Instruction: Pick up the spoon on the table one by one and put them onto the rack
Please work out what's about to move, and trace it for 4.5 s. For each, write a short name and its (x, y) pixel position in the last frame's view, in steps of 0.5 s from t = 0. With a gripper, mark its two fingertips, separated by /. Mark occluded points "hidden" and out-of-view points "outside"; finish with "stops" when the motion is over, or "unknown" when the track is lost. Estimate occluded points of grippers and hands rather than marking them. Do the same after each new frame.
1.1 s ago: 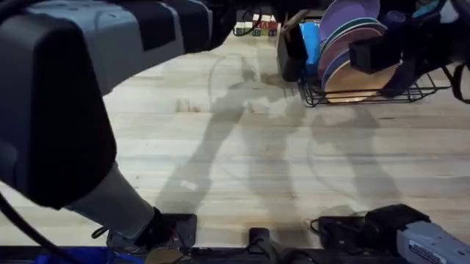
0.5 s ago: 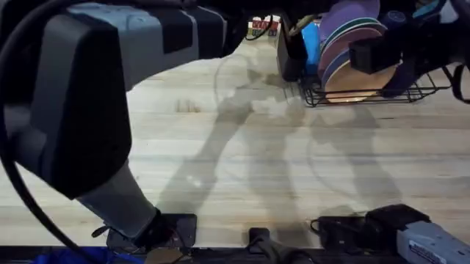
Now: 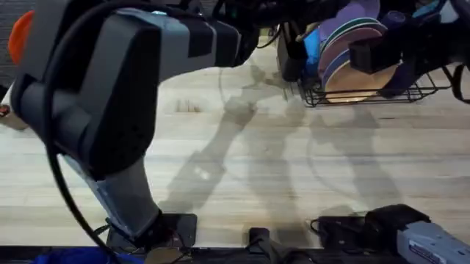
wooden spoon: (325, 12) (329, 18) (333, 22) (329, 27) (324, 30) (316, 30) (307, 26) (304, 24) stops
left gripper: (326, 7)/(321, 18) (329, 13)/(325, 23) (325, 22)/(323, 33) (317, 29)/(315, 40) (311, 34)/(309, 45) (308, 36)/(305, 46) (303, 35)/(305, 47) (276, 29)/(283, 40) (235, 20)/(244, 26) (193, 10)/(205, 13)
right gripper: (378, 56)/(389, 65) (378, 59)/(389, 67) (378, 59)/(389, 67) (378, 59)/(389, 67) (378, 59)/(389, 67) (378, 59)/(389, 67) (378, 59)/(389, 67) (383, 58)/(394, 66) (390, 55)/(401, 63) (397, 52)/(408, 60)

